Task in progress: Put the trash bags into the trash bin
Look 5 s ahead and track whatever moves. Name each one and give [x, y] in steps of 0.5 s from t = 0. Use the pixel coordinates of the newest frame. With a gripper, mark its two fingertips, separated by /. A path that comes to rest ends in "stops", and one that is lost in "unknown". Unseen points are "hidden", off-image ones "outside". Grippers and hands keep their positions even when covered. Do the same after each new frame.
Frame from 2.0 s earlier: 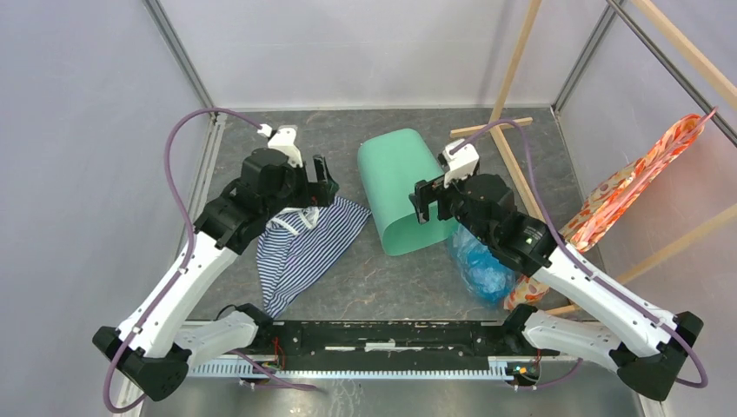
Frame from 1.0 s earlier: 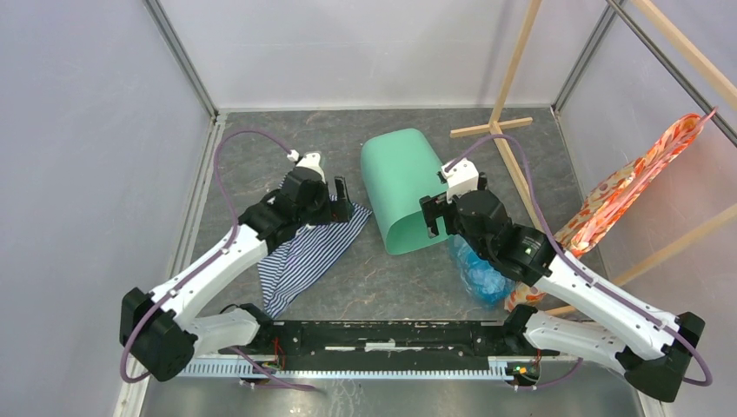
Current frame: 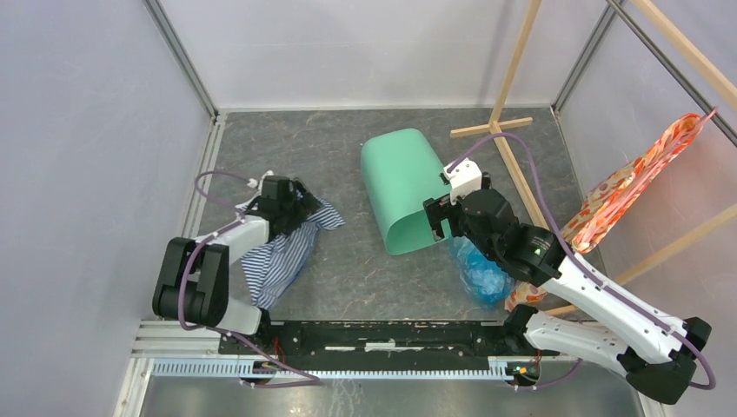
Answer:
green trash bin: [408, 190] [408, 190] [408, 190] [408, 190] [408, 190] [408, 190] [402, 181] [393, 167] [379, 150] [360, 137] [341, 123]
blue and white striped cloth: [282, 244] [240, 240] [234, 238] stops
robot's left gripper: [299, 223]/[319, 205] [249, 218]/[267, 195] [295, 196]/[323, 184] [330, 231]/[361, 231] [359, 249]/[390, 255] [366, 231]/[395, 233] [370, 217]/[371, 217] [344, 162]/[344, 162] [335, 146]/[335, 146] [318, 138]/[320, 137] [312, 133]/[324, 129]
robot's right gripper: [430, 213]/[463, 196] [430, 214]/[464, 197] [434, 212]/[468, 194] [432, 207]/[467, 189] [432, 200]/[467, 184] [432, 202]/[467, 186] [433, 202]/[468, 186] [437, 193]/[474, 178] [430, 192]/[466, 174] [423, 200]/[458, 180] [424, 203]/[457, 183]

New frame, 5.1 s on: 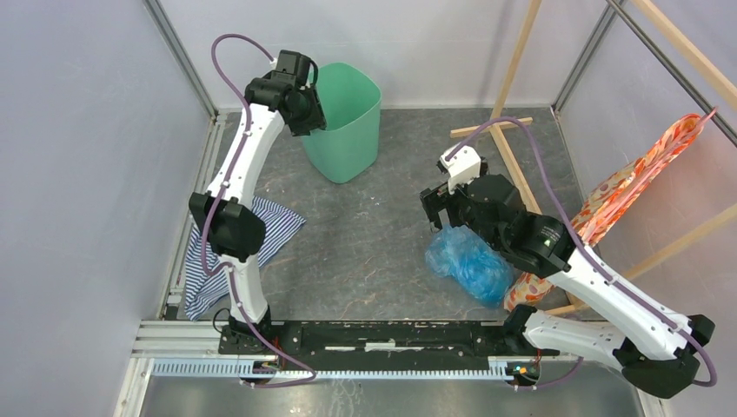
blue plastic trash bag: [471, 264] [471, 264] [468, 266] [448, 259] [410, 235] [408, 225] [413, 246] [410, 250] [414, 260] [410, 252] [405, 248]
robot's left gripper: [310, 132]/[323, 128] [302, 124]/[330, 115] [303, 115]/[335, 107] [342, 204]/[368, 204] [352, 232]/[369, 232] [350, 233]/[363, 231] [344, 249]/[359, 244] [360, 258]/[375, 255] [372, 250]/[387, 248] [369, 240]/[369, 240] [362, 232]/[372, 231]
robot's right gripper: [424, 204]/[457, 183] [432, 221]/[465, 204] [447, 247]/[478, 233] [439, 229]/[439, 229] [411, 214]/[411, 214] [402, 234]/[402, 234] [403, 300]/[416, 280] [393, 273]/[413, 250] [417, 263]/[422, 259] [423, 270]/[424, 269] [421, 268]/[422, 267]

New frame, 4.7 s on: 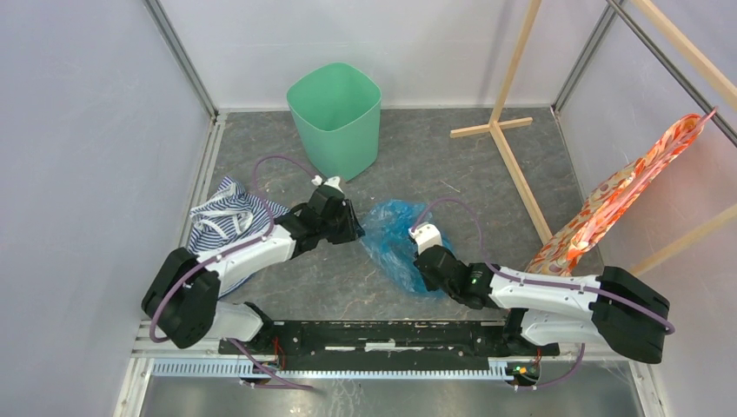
blue plastic trash bag: [407, 247] [403, 249] [401, 245] [399, 241] [393, 241] [385, 247] [381, 246] [374, 235] [370, 213] stops
robot's left gripper: [357, 234]/[364, 233] [380, 228]/[390, 229] [378, 237]/[392, 239] [389, 221]/[389, 221] [346, 210]/[346, 210] [329, 233]/[329, 233] [322, 235]/[322, 235] [325, 235]/[325, 235] [334, 117]/[334, 117] [329, 239]/[329, 239] [322, 228]/[322, 228]
robot's right gripper: [423, 270]/[424, 269] [419, 265]/[420, 265] [419, 264]/[420, 264] [419, 265]/[420, 265] [420, 269]/[426, 266] [399, 247]/[423, 233] [424, 267]/[446, 258] [426, 274]/[434, 272] [413, 129]/[413, 129] [423, 249]/[423, 249] [414, 242]/[439, 227]

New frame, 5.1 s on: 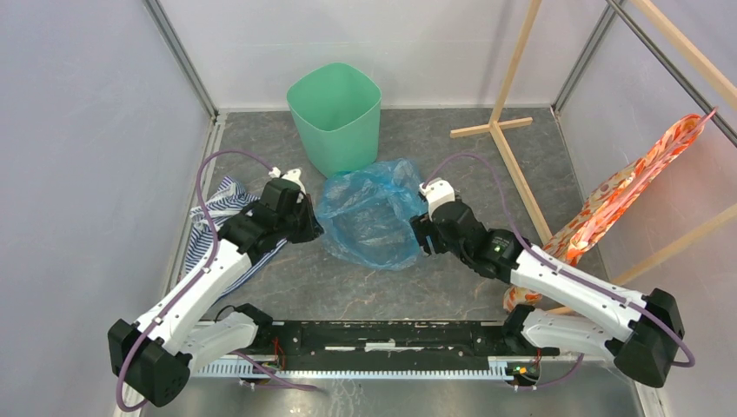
blue plastic trash bag: [371, 215] [373, 220] [382, 180] [391, 141] [403, 91] [402, 173] [401, 212] [413, 196] [427, 198] [450, 204] [467, 209]
robot's left gripper: [322, 230]/[322, 230] [318, 243]/[318, 243] [318, 243]/[318, 243] [320, 234]/[320, 234] [314, 106]/[314, 106] [346, 252]/[346, 252] [345, 217]/[345, 217] [336, 199]/[355, 200] [320, 188]/[347, 185] [286, 138]/[313, 127] [284, 113]/[306, 104]
robot's right gripper: [419, 237]/[444, 224] [410, 213]/[434, 203] [403, 219]/[419, 211] [407, 207]/[407, 207] [499, 71]/[499, 71] [431, 214]/[431, 214] [448, 152]/[448, 152] [473, 127]/[473, 127] [487, 126]/[487, 126] [492, 126]/[492, 126] [500, 121]/[500, 121]

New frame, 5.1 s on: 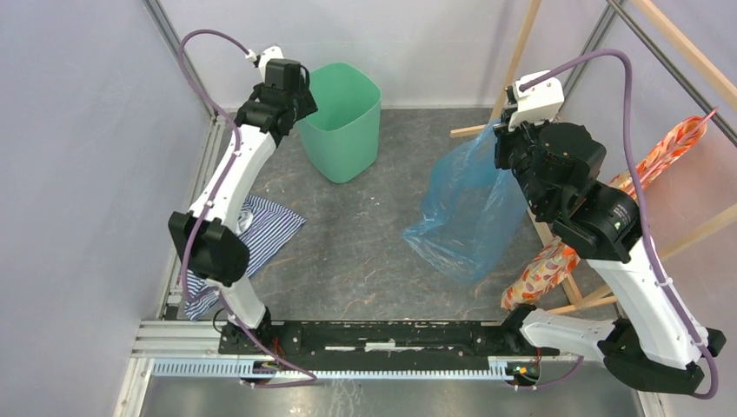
green trash bin: [336, 120] [344, 130] [353, 141] [365, 166] [373, 187] [377, 195] stops
blue plastic trash bag: [470, 210] [471, 199] [473, 186] [473, 161] [457, 159] [436, 174] [419, 189] [404, 197] [410, 180] [416, 151] [408, 144]
robot's left gripper: [286, 112]/[307, 103] [295, 115]/[307, 111] [308, 117]/[308, 117] [326, 141]/[326, 141] [341, 168]/[341, 168] [332, 159]/[343, 158] [305, 127]/[321, 124] [346, 123]/[359, 120] [374, 146]/[378, 145] [347, 133]/[360, 129] [324, 148]/[331, 146]
robot's right gripper: [500, 121]/[500, 121] [510, 107]/[510, 107] [505, 78]/[505, 78] [527, 33]/[527, 33] [505, 17]/[505, 17] [458, 33]/[458, 33] [404, 57]/[404, 57] [361, 81]/[361, 81] [386, 52]/[386, 52] [422, 24]/[422, 24] [397, 28]/[397, 28]

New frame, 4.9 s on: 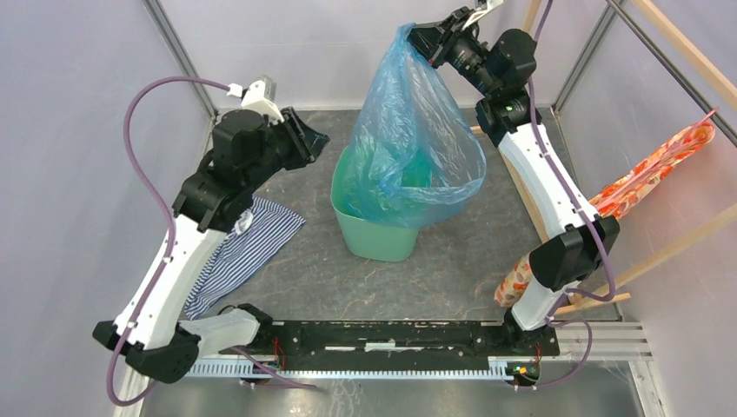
blue plastic trash bag: [412, 142] [389, 153] [389, 160] [389, 157] [390, 153] [390, 152] [390, 151] [381, 147] stops
robot's left gripper: [319, 140]/[329, 138] [326, 161]/[333, 160] [315, 156]/[324, 154] [316, 156]/[326, 154] [316, 156]/[327, 154] [319, 159]/[329, 157] [322, 164]/[331, 162] [325, 162]/[334, 160] [331, 159]/[340, 157] [326, 161]/[336, 159] [312, 152]/[322, 150]
robot's right gripper: [404, 28]/[404, 28] [356, 48]/[356, 48] [356, 56]/[379, 43] [386, 72]/[417, 52] [450, 143]/[486, 116] [458, 195]/[475, 181] [452, 217]/[464, 208] [417, 200]/[427, 192] [407, 184]/[418, 177] [425, 189]/[450, 174] [443, 171]/[471, 152]

